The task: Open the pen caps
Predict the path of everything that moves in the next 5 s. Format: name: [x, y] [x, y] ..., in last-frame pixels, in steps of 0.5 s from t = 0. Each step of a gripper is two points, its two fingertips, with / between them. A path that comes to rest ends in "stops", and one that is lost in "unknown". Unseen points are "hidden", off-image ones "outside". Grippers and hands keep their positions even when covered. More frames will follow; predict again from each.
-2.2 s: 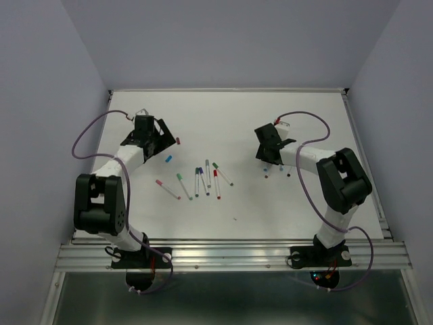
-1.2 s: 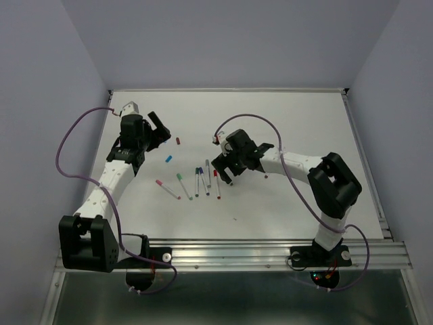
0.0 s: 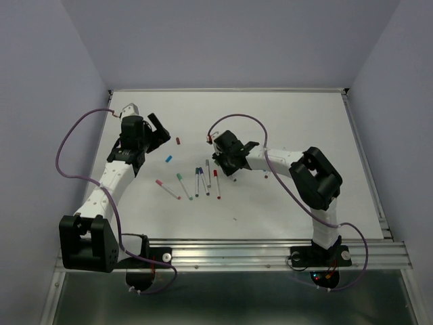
white marker with green end: [227, 171] [227, 173] [224, 165] [219, 160] [216, 160] [215, 158] [211, 154] [194, 139] [189, 130] [203, 144] [210, 153]
green pen cap: [217, 162] [219, 164] [216, 153] [211, 147] [209, 146] [208, 144] hidden hidden hidden hidden hidden
robot's left gripper: [149, 143]/[167, 133] [155, 142]/[173, 132] [185, 139]/[199, 134] [204, 140]/[215, 137] [209, 138]/[215, 137] [212, 138]/[215, 138] [211, 140]/[213, 140] [179, 109]/[181, 108] [182, 116]/[184, 115] [199, 128]/[201, 127] [205, 135]/[207, 134]
robot's right gripper: [224, 173]/[226, 171] [227, 174]/[228, 173] [220, 160]/[221, 159] [215, 160]/[216, 159] [212, 159]/[214, 158] [211, 157]/[212, 156] [210, 161]/[211, 160] [214, 221]/[214, 221] [209, 186]/[215, 179] [199, 150]/[205, 144] [207, 158]/[208, 157]

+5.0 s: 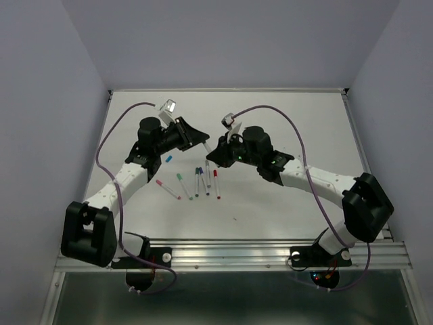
white marker with green end: [210, 153] [239, 192] [277, 163] [278, 164] stops
robot's left gripper: [205, 135]/[207, 134] [178, 103]/[180, 102] [160, 142]/[163, 141] [161, 152]/[164, 151] [160, 151]/[164, 150] [156, 153]/[169, 147] [147, 138]/[166, 128] [148, 147]/[167, 137] [149, 147]/[168, 137] [149, 147]/[168, 137] [153, 146]/[171, 136]
robot's right gripper: [207, 158]/[208, 157] [235, 193]/[236, 192] [274, 163]/[276, 164] [278, 161]/[281, 162] [276, 167]/[281, 168] [269, 163]/[285, 167] [231, 166]/[253, 163] [216, 183]/[237, 176] [214, 185]/[228, 181] [216, 186]/[220, 184] [221, 183]/[222, 183]

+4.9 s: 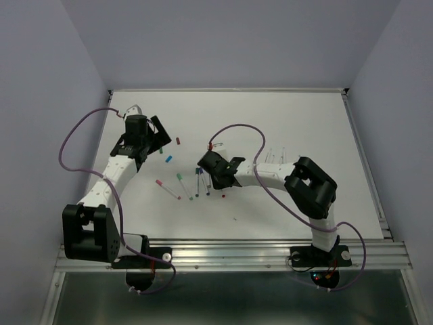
white marker with red end: [219, 183] [223, 171] [218, 163] [217, 160] [215, 160] [210, 160] [194, 129] [201, 143] [213, 161] [236, 201] [250, 172]
red pen cap: hidden [218, 158] [212, 149] [211, 146] [210, 146] [206, 146] [186, 115] [195, 130] [196, 130] [172, 108] hidden
robot's left gripper: [149, 147]/[168, 137] [182, 142]/[197, 137] [204, 141]/[217, 140] [210, 140]/[217, 140] [215, 140]/[216, 140] [212, 140]/[213, 139] [188, 107]/[190, 107] [204, 127]/[206, 126] [206, 131]/[208, 130] [173, 98]/[174, 97] [164, 135]/[166, 134]
robot's right gripper: [219, 184]/[220, 184] [222, 170]/[223, 170] [216, 162]/[218, 161] [213, 159]/[214, 158] [211, 161]/[212, 160] [209, 182]/[210, 181] [212, 207]/[213, 206] [201, 154]/[211, 145] [205, 155]/[206, 154] [229, 207]/[229, 206] [245, 171]/[247, 171]

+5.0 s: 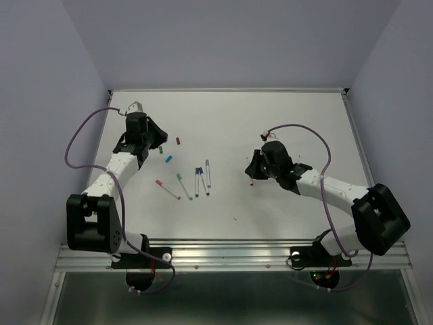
white marker with red end: [250, 172] [268, 167] [276, 164] [279, 165] [277, 166] [275, 167] [275, 167] hidden hidden hidden [275, 167]
white marker with grey end: [208, 174] [208, 174] [208, 174] [208, 174] [208, 174] [208, 174] [208, 174] [208, 174] [212, 175] [217, 177] [221, 178]
robot's left gripper: [164, 135]/[166, 134] [164, 141]/[166, 140] [165, 146]/[167, 144] [160, 149]/[172, 143] [152, 137]/[171, 127] [151, 139]/[169, 128] [150, 142]/[169, 131] [151, 144]/[169, 133] [151, 144]/[169, 133] [151, 144]/[169, 133] [171, 143]/[187, 136]
robot's right gripper: [246, 171]/[247, 171] [267, 167]/[269, 167] [277, 163]/[279, 163] [280, 165]/[281, 165] [275, 165]/[279, 166] [262, 159]/[281, 163] [213, 158]/[234, 155] [204, 167]/[225, 163] [208, 172]/[221, 170] [216, 174]/[217, 174] [220, 175]/[221, 174]

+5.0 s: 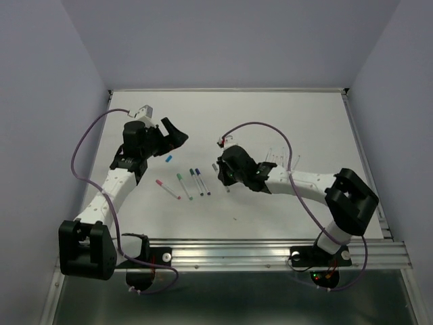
white marker with grey end: [221, 178] [217, 164] [214, 160] [212, 159] [210, 160] [209, 160] [210, 171] [223, 214] [255, 174] [266, 167] [273, 163]
grey pen cap: [214, 167] [210, 152] [209, 149] [207, 148] [205, 149] [204, 148] [204, 147] hidden hidden hidden [164, 157]
robot's left gripper: [171, 143]/[188, 136] [203, 143]/[216, 141] [206, 143]/[215, 140] [210, 140]/[212, 140] [208, 144]/[210, 143] [207, 142]/[209, 142] [201, 128]/[203, 127] [181, 102]/[183, 100] [163, 144]/[165, 142] [158, 155]/[167, 150] [154, 151]/[173, 142]
robot's right gripper: [220, 175]/[221, 174] [214, 159]/[215, 158] [211, 154]/[212, 153] [209, 153]/[210, 153] [206, 158]/[207, 158] [204, 157]/[206, 156] [204, 178]/[205, 177] [212, 209]/[214, 208] [254, 171]/[256, 171] [265, 162]/[267, 162] [272, 157]/[275, 158]

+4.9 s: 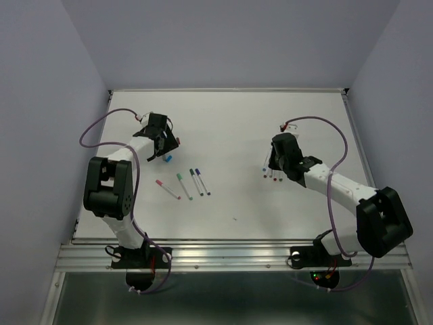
white marker with dark blue cap: [202, 181] [202, 181] [202, 181] [202, 181] [202, 181] [203, 181] [205, 178] [212, 177] [209, 154] stops
robot's left gripper: [155, 155]/[172, 147] [149, 138]/[169, 127] [150, 143]/[169, 132] [152, 145]/[171, 135] [152, 147]/[171, 137] [152, 147]/[171, 136] [151, 147]/[170, 136] [164, 146]/[182, 137] [191, 140]/[204, 135] [201, 139]/[207, 136] [204, 138]/[206, 137]
robot's right gripper: [271, 159]/[273, 159] [276, 161]/[278, 162] [268, 160]/[280, 162] [220, 170]/[240, 163] [202, 182]/[219, 170] [201, 183]/[218, 171] [207, 179]/[209, 178] [213, 178]/[213, 177] [207, 154]/[208, 153] stops

